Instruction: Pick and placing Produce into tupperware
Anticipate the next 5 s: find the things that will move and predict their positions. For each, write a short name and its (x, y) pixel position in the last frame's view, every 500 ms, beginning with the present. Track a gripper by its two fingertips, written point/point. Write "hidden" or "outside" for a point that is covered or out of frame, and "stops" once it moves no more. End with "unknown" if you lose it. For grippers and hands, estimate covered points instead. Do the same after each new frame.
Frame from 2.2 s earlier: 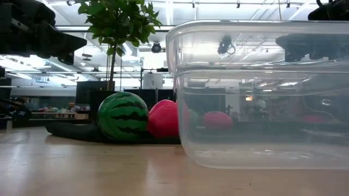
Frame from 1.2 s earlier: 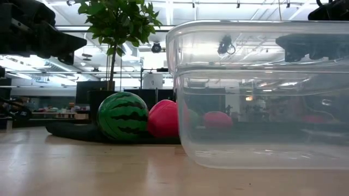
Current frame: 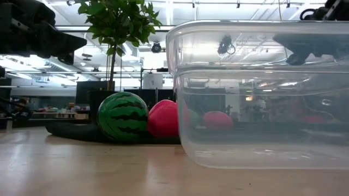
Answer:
robot's left gripper: (87, 43)/(87, 43) (86, 15)/(86, 15) (88, 12)/(88, 12) outside outside outside outside (205, 10)/outside (123, 55)/(150, 32) (99, 58)/(119, 50) (128, 53)/(146, 40)
robot's right gripper: (273, 34)/(272, 37) outside outside outside (235, 6)/(235, 8) (236, 14)/(237, 16) (242, 22)/(242, 24) stops

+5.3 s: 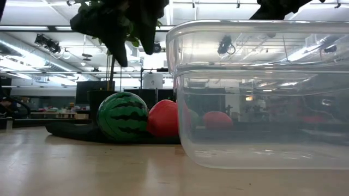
striped green toy watermelon: (123, 117) (123, 117) (123, 117) (123, 117) (123, 117) (123, 117) (123, 117) (122, 114) (121, 108) (132, 74) hidden
robot's left gripper: (124, 66)/(149, 54) (104, 85)/(147, 72) (95, 103)/(140, 98) (99, 118)/(146, 117) (102, 120)/(147, 118) (103, 119)/(145, 118) (103, 119)/(144, 118) (105, 119)/(143, 118) (104, 117)/(140, 116) (114, 80)/(147, 69) (174, 20)/outside

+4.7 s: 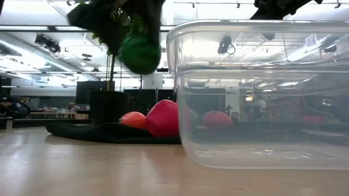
striped green toy watermelon: (140, 53) hidden hidden hidden (248, 0) (234, 19) (224, 47) (226, 57) (227, 58) (230, 72) (235, 96)
robot's left gripper: (127, 61)/(159, 44) outside outside outside (241, 3)/outside (211, 36)/outside (211, 65)/(227, 45) (213, 70)/(227, 51) (212, 70)/(227, 50) (210, 80)/(223, 61) (218, 91)/(235, 74)

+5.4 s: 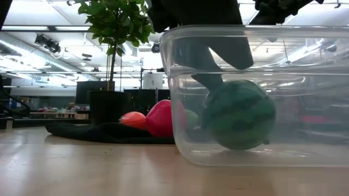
striped green toy watermelon: (239, 115) (225, 116) (218, 115) stops
robot's left gripper: (219, 91)/(241, 69) (246, 21)/outside outside outside outside outside outside outside outside outside outside
robot's right gripper: (245, 29)/(245, 31) (246, 29)/(246, 31) (249, 40)/(249, 43) (227, 69)/(223, 77) (220, 104)/(217, 108) (217, 116)/(215, 119) (215, 126)/(214, 127) (215, 126)/(214, 127) (211, 116)/(211, 118) (217, 59)/(214, 72) outside/(258, 13)

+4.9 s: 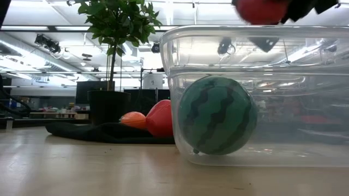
pink toy dragon fruit: (261, 7) (272, 4) (272, 4) (265, 6) (257, 7) (259, 18) (262, 31) (264, 44) (286, 93) (303, 123) (313, 124)
robot's right gripper: outside/(251, 24) outside/(256, 21) outside/(246, 25) outside/(245, 27) outside/(241, 30) (270, 3)/(248, 42) outside/(260, 47) (287, 45)/(253, 72) (292, 69)/(258, 90) (292, 56)/(253, 84) (188, 19)/(188, 39)

